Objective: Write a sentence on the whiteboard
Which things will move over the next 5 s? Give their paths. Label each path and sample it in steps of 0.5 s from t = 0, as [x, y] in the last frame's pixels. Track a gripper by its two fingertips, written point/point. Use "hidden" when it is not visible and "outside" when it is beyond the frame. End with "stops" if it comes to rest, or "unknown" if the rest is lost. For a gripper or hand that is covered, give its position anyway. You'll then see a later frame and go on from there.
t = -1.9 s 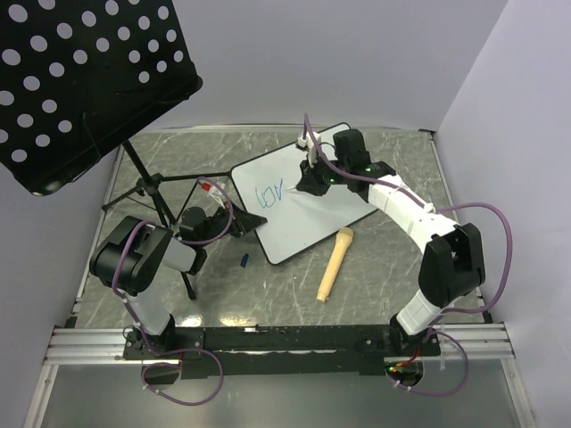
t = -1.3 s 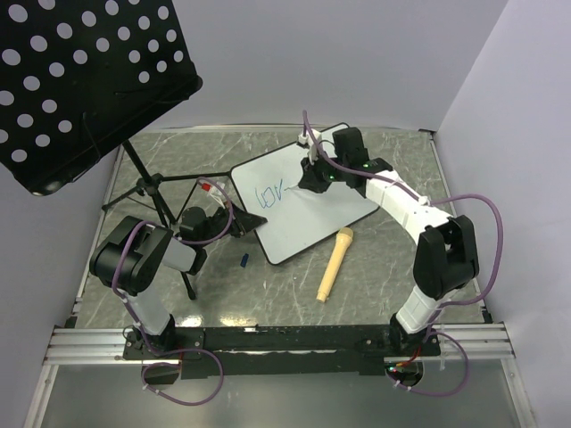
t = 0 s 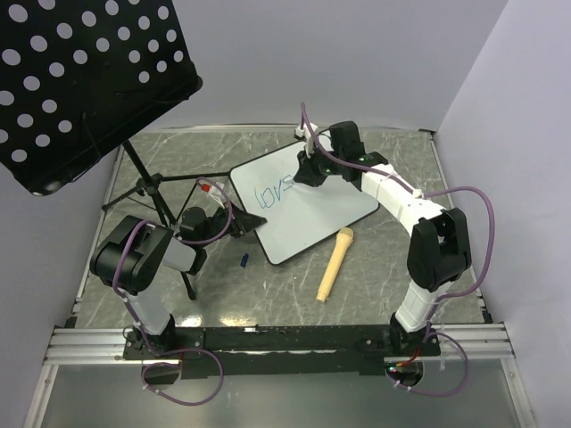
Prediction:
white marker pen: [297, 179] [302, 192] [312, 189] [311, 159] [317, 165] [319, 168] [320, 168] [320, 168] [322, 168] stops
robot's right gripper: [294, 179]/[295, 178] [299, 193]/[300, 192] [310, 189]/[311, 187] [309, 157]/[310, 155] [316, 169]/[317, 168] [317, 168]/[319, 167] [317, 169]/[318, 168] [317, 169]/[319, 168] [321, 168]/[322, 167] stops

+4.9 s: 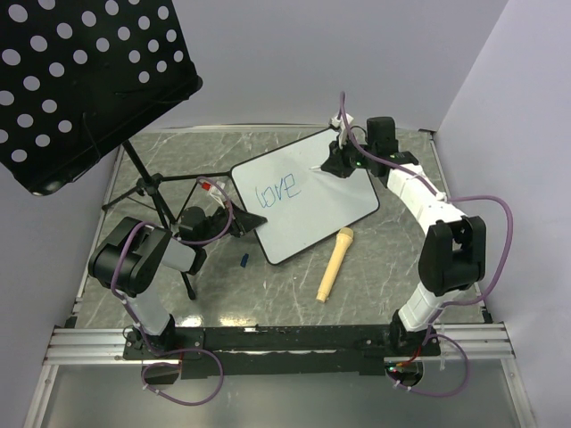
white marker pen: [325, 166] [323, 167] [319, 168] [319, 177] [321, 179] [323, 166] [322, 166] [326, 183] [318, 184] [327, 165] [326, 163]
robot's right gripper: [322, 167]/[323, 165] [321, 168]/[322, 167] [316, 168]/[317, 167] [315, 178]/[317, 176] [319, 179]/[320, 178] [321, 166]/[322, 165] [320, 167]/[321, 166] [323, 183]/[324, 182] [313, 194]/[314, 192] [323, 165]/[325, 164] [323, 165]/[324, 163]

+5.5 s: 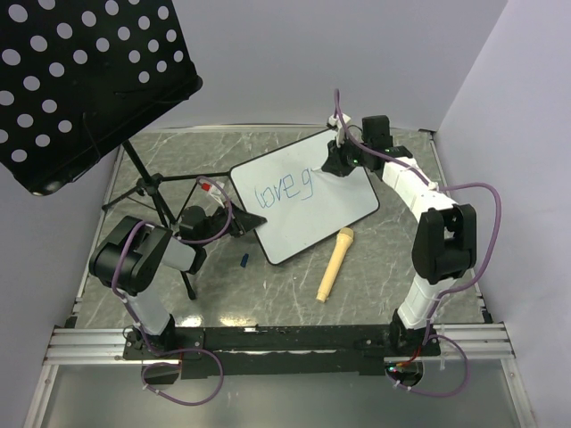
white marker pen: [325, 167] [327, 176] [326, 166] [329, 160] [333, 161] [336, 162] [336, 164] [334, 165] [334, 168] [333, 169] [331, 163]
robot's right gripper: [323, 168]/[324, 167] [324, 178]/[326, 176] [324, 165]/[325, 164] [328, 160]/[329, 159] [330, 159]/[331, 158] [334, 161]/[335, 159] [333, 164]/[334, 163] [332, 166]/[333, 165] stops

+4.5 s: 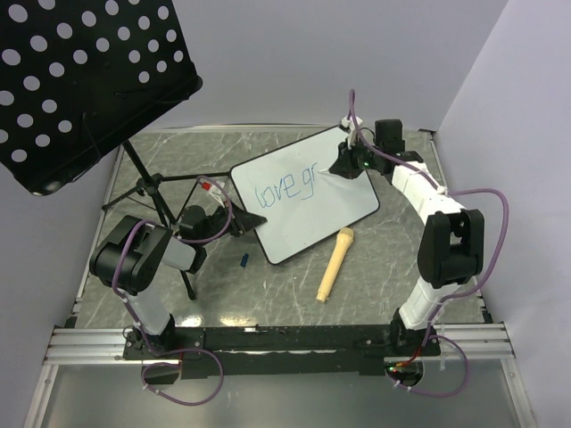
white marker pen: [333, 169] [331, 164] [332, 162] [335, 168] [332, 167] [332, 164] [340, 158] [339, 159] [340, 165] [341, 170] [342, 161]
robot's right gripper: [330, 170]/[332, 168] [328, 166]/[329, 165] [331, 162]/[332, 161] [332, 170]/[334, 169] [327, 171]/[328, 170] [329, 166]/[331, 165] [338, 158]/[340, 157] [336, 160]/[338, 158] [337, 163]/[339, 162] [339, 170]/[340, 169] [340, 153]/[342, 152]

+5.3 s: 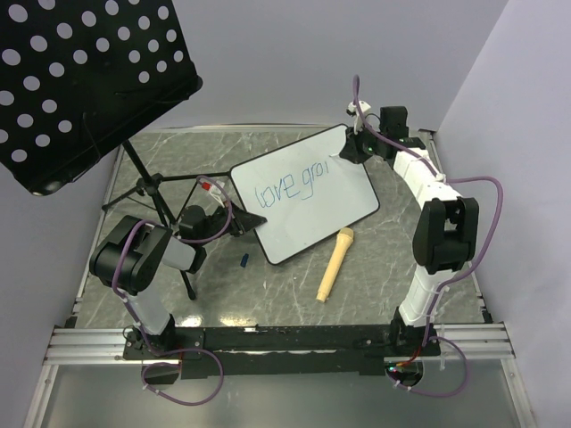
white marker pen: [343, 154] [343, 167] [341, 169] [340, 160] [342, 153] [342, 157] [345, 163] [346, 166] [346, 165] [348, 155] [348, 156]
robot's right gripper: [341, 155]/[342, 153] [340, 169]/[341, 168] [338, 171]/[340, 170] [338, 162]/[340, 161] [340, 154]/[341, 153] [340, 156]/[342, 155] [342, 162]/[344, 161] [344, 167]/[346, 166] [344, 167]/[346, 166] [346, 155]/[347, 153] [346, 153]/[347, 152]

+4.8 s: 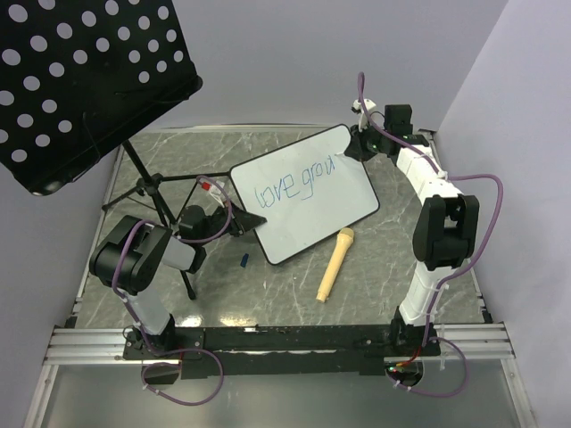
white marker pen: [348, 152] [349, 162] [348, 167] [346, 165] [348, 161] [353, 157] stops
robot's right gripper: [346, 153]/[347, 152] [345, 163]/[347, 162] [344, 167]/[346, 166] [343, 166]/[344, 165] [345, 161]/[346, 160] [351, 157]/[352, 156] stops

